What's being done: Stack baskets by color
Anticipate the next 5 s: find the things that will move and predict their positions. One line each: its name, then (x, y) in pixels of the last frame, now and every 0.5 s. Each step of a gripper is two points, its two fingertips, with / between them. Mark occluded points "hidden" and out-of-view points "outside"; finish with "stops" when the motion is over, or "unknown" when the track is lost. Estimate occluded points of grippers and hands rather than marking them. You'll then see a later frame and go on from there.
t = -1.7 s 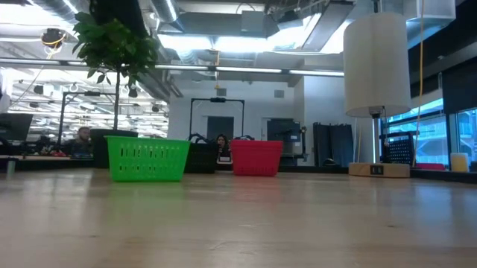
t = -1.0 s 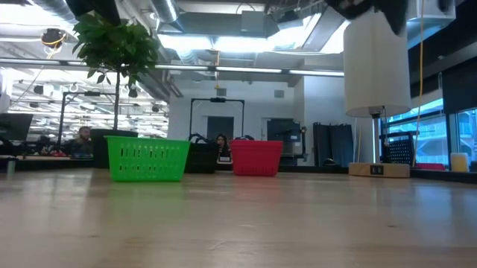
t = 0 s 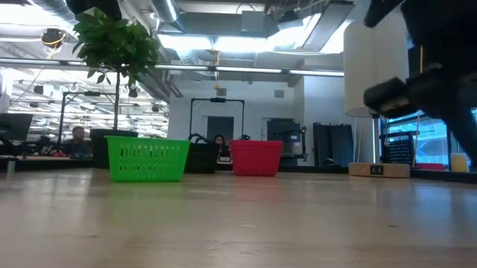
green plastic basket: (147, 159) (147, 159) (147, 159) (147, 159) (153, 159) (182, 160) (198, 160) stops
green plastic basket: hidden (401, 57) (269, 49) (181, 73) (156, 113) (190, 131) (199, 142) (201, 144) (200, 144) (200, 149) (200, 154)
robot's left gripper: (121, 17)/(121, 17) (121, 17)/(121, 17) (121, 16)/(121, 16) (126, 7)/(126, 7) (125, 1)/(125, 1) (125, 1)/(125, 1) (125, 1)/(125, 1) (124, 2)/(124, 2) (123, 4)/(123, 4) (122, 5)/(122, 5) (114, 11)/(114, 11)
robot's right gripper: outside (376, 130)/(375, 130) (232, 34)/(231, 34) (171, 56)/(171, 56) (147, 98)/(147, 98) (173, 110)/(173, 110) (178, 112)/(177, 112) (172, 101)/(170, 100) (175, 96)/(175, 96) (172, 123)/(172, 123) (168, 60)/(168, 60)

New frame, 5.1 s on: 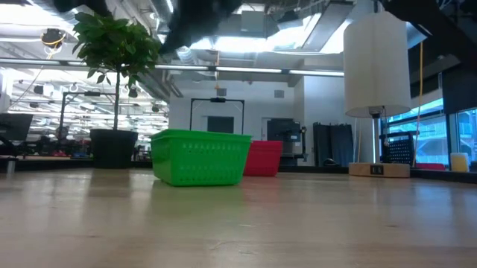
green plastic basket: hidden hidden hidden hidden hidden hidden hidden (10, 116) (61, 41) (137, 73) (195, 100)
robot's left gripper: (109, 12)/(109, 12) outside outside outside outside outside outside outside (111, 50)/(111, 50) (183, 82)/(183, 82) (184, 117)/(184, 117)
robot's right gripper: (161, 49)/(161, 49) (133, 15)/(133, 17) outside outside outside outside outside outside outside outside outside

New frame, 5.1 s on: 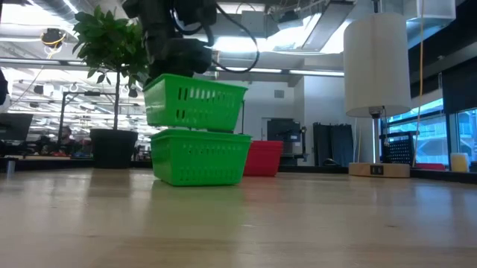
green plastic basket: (200, 160) (198, 159) (201, 160) (201, 160) (201, 160) (201, 161) (201, 161) (201, 161) (201, 161) (208, 160) (222, 160)
green plastic basket: (200, 155) (198, 155) (201, 155) (201, 155) (201, 155) (201, 155) (201, 155) (201, 155) (201, 155) (208, 155) (222, 156)
green plastic basket: (194, 103) (189, 109) (200, 110) (200, 110) (200, 138) (201, 138) (201, 141) (202, 145) (202, 149) (208, 150) (222, 151)
robot's left gripper: (183, 118)/(183, 118) (179, 124)/(179, 124) (189, 122)/(189, 122) (189, 122)/(189, 122) (188, 124)/(191, 121) (186, 96)/(190, 93) (191, 106)/(191, 106) (185, 95)/(185, 95) (210, 121)/(210, 121) (217, 150)/(217, 150) (237, 142)/(237, 142)

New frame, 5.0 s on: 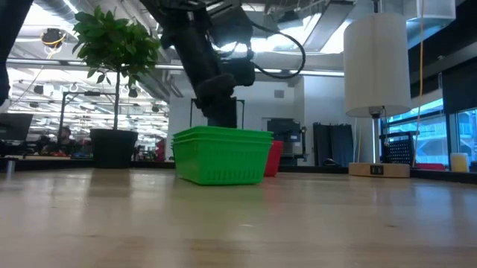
robot's left gripper: (237, 142)/(237, 142) (204, 49)/(204, 49) outside outside outside outside outside outside outside (47, 8)/(47, 8) (46, 12)/(46, 12)
robot's right gripper: outside outside outside outside outside outside outside outside (422, 9)/(422, 9) (416, 38)/(415, 38) (415, 40)/(413, 41)

